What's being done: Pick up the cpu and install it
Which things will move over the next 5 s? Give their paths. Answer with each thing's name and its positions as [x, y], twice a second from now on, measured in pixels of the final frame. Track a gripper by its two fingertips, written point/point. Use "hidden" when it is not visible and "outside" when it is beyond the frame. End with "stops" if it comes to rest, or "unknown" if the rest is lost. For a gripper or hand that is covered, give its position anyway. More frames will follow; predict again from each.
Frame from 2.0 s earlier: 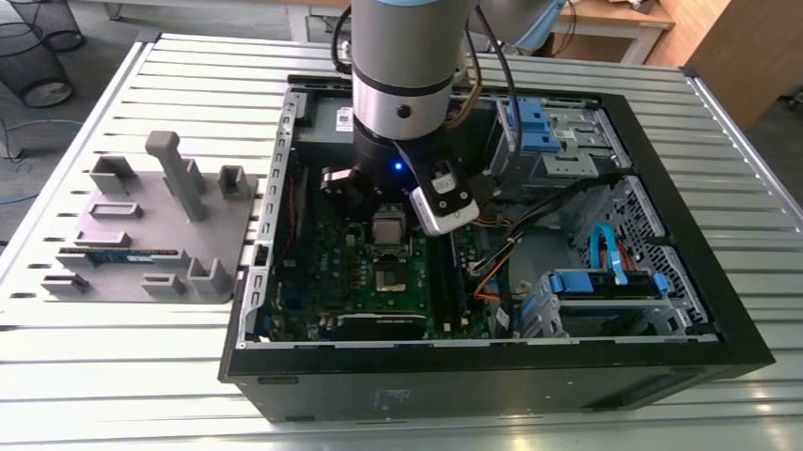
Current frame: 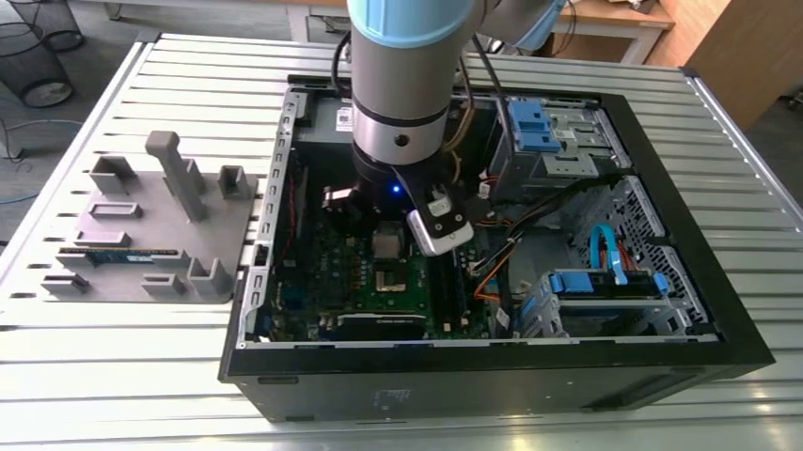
square silver CPU: [386, 246] [386, 250] [385, 254] [385, 259] [385, 264] [386, 268] [387, 270] stops
gripper: [407, 254]/[376, 255] [407, 258]/[376, 258] [407, 263]/[376, 263] [407, 269]/[376, 269] [407, 273]/[376, 274] [407, 277]/[376, 278] [408, 280]/[377, 280] stops

